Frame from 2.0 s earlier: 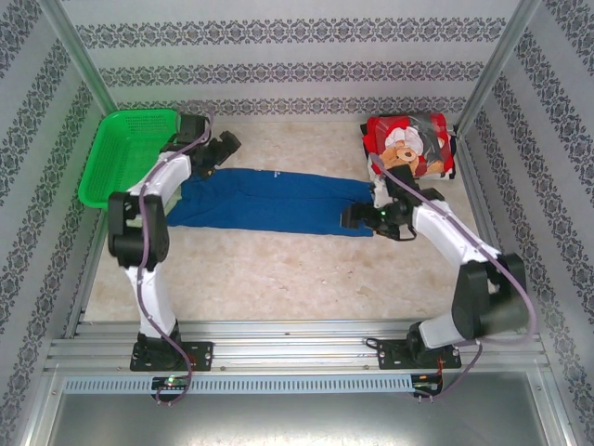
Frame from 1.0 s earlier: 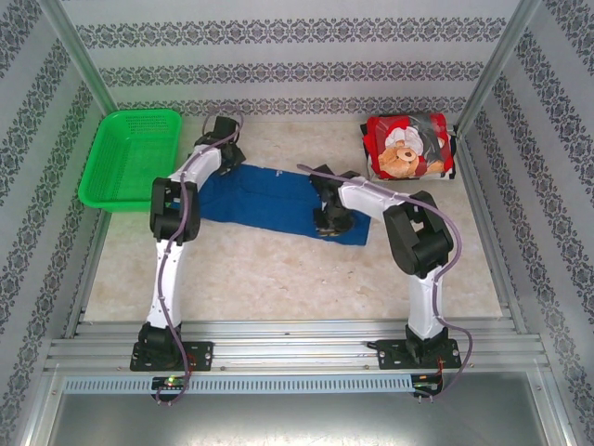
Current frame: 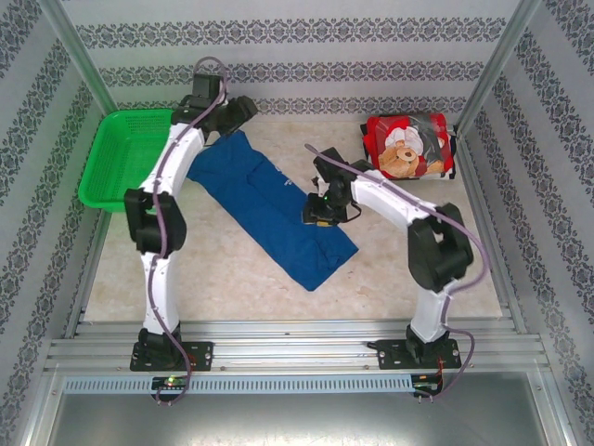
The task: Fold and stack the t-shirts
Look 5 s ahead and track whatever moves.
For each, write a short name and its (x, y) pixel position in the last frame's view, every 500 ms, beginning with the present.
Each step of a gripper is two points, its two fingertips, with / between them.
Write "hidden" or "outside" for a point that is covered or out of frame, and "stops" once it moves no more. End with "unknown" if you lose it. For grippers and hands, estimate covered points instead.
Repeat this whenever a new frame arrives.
blue printed t-shirt: (270, 211) (273, 219) (275, 224) (283, 213) (284, 213) (285, 213) stops
robot's left gripper: (241, 123)/(254, 113) (251, 169)/(261, 164) (271, 161)/(281, 158) (297, 150)/(309, 141) (247, 106)/(265, 89) (167, 254)/(192, 234) (180, 279)/(203, 260) (218, 297)/(239, 282) (248, 308)/(265, 299) (249, 309)/(265, 300) (254, 306)/(261, 302)
robot's right gripper: (307, 222)/(317, 224) (325, 245)/(333, 246) (307, 276)/(314, 278) (299, 272)/(309, 276) (284, 255)/(295, 258) (249, 269)/(258, 270) (283, 288)/(291, 287) (316, 289)/(331, 291) (331, 288)/(345, 294) (326, 290)/(340, 295) (334, 293)/(339, 295)

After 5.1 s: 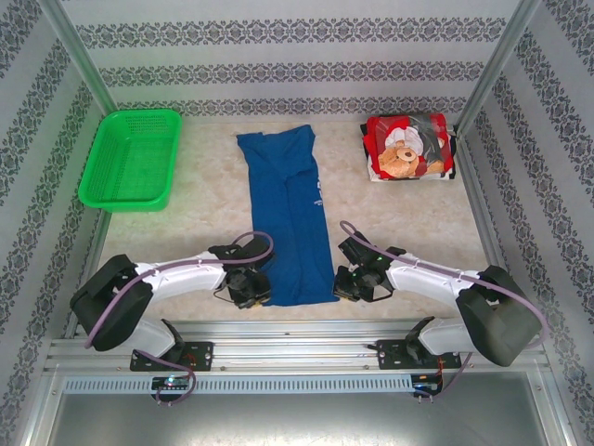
blue printed t-shirt: (289, 216) (289, 213) (291, 217) (290, 215) (290, 213) (287, 200) (285, 193) (284, 190) stops
robot's left gripper: (261, 302)/(265, 300) (273, 284)/(273, 283) (254, 294)/(254, 294) (253, 296)/(253, 296) (257, 289)/(257, 289) (252, 253)/(253, 253) (245, 220)/(245, 220) (247, 205)/(247, 205) (248, 197)/(248, 197) (247, 197)/(247, 196) (244, 190)/(253, 179)
robot's right gripper: (336, 294)/(338, 295) (334, 291)/(334, 291) (340, 301)/(341, 301) (339, 301)/(340, 302) (339, 298)/(340, 298) (328, 250)/(328, 250) (328, 215)/(329, 215) (323, 196)/(324, 196) (321, 191)/(322, 191) (320, 188)/(320, 189) (316, 170)/(325, 176)

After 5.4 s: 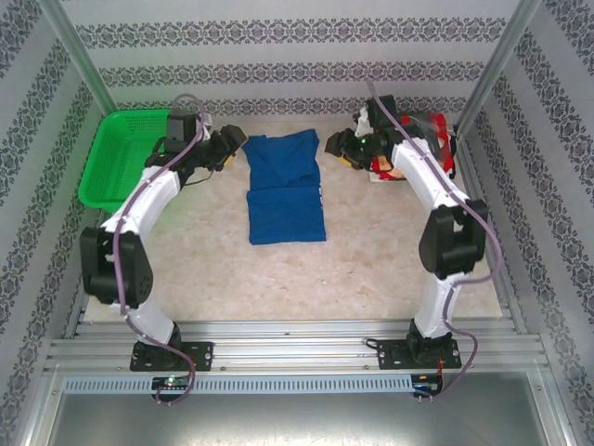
blue printed t-shirt: (284, 187) (284, 187) (284, 187) (284, 187) (282, 189) (279, 204) (283, 234) (283, 221) (284, 219) (287, 218) (287, 215)
robot's left gripper: (234, 153)/(246, 139) (244, 252)/(257, 241) (251, 249)/(260, 238) (253, 242)/(261, 233) (258, 233)/(259, 233) (251, 250)/(251, 250) (238, 279)/(239, 279) (242, 249)/(242, 248) (244, 216)/(244, 216) (250, 203)/(250, 202) (251, 198)/(252, 198)
robot's right gripper: (326, 152)/(338, 160) (323, 228)/(337, 236) (316, 231)/(329, 239) (316, 231)/(327, 238) (316, 232)/(316, 233) (318, 241)/(318, 242) (316, 278)/(317, 279) (317, 239)/(318, 239) (317, 209)/(318, 210) (321, 196)/(322, 197) (319, 188)/(319, 188)

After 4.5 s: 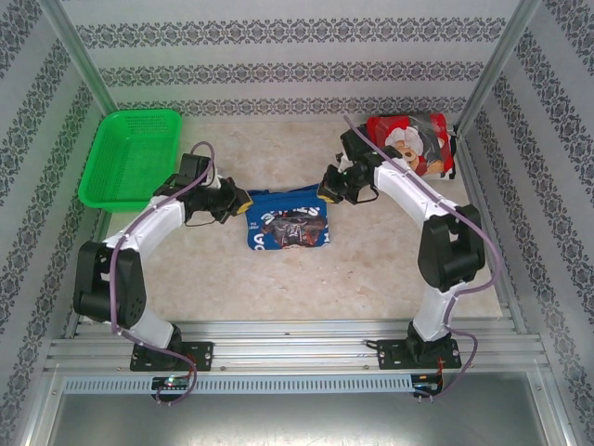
blue printed t-shirt: (287, 218) (287, 215) (286, 212) (285, 210) (286, 208) (286, 208) (285, 209) (284, 212) (296, 203) (327, 178) (358, 152)
robot's left gripper: (250, 203)/(250, 202) (251, 198)/(252, 198) (246, 201)/(253, 190) (236, 150)/(246, 139) (259, 200)/(264, 195) (269, 184)/(280, 176) (272, 210)/(284, 204) (272, 215)/(282, 209) (265, 203)/(280, 194) (224, 188)/(239, 175) (215, 208)/(230, 195)
robot's right gripper: (321, 196)/(322, 197) (318, 188)/(319, 188) (314, 178)/(324, 185) (327, 160)/(331, 164) (304, 198)/(306, 199) (314, 190)/(334, 199) (303, 203)/(325, 208) (299, 211)/(320, 211) (305, 211)/(306, 211) (329, 171)/(331, 171) (358, 127)/(360, 126)

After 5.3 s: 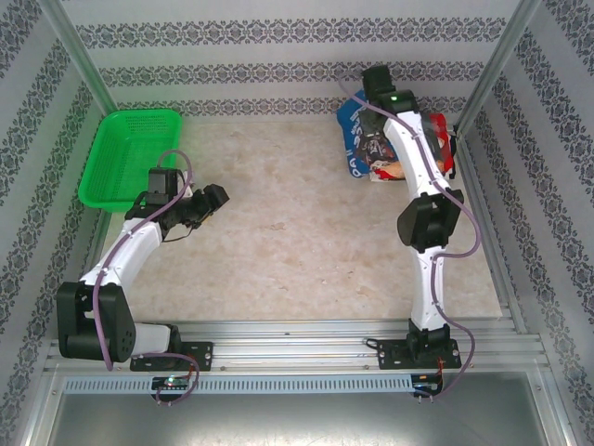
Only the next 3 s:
blue printed t-shirt: (376, 137) (388, 141) (397, 144) stops
robot's left gripper: (212, 211)/(227, 198) (210, 216)/(226, 203) (197, 217)/(219, 201) (168, 220)/(194, 203) (148, 239)/(180, 229) (164, 223)/(195, 218) (171, 206)/(202, 204)
robot's right gripper: (381, 125)/(383, 125) (423, 126)/(425, 126) (422, 127)/(449, 134) (427, 156)/(461, 166) (400, 225)/(433, 232) (391, 212)/(423, 216) (390, 202)/(422, 205)

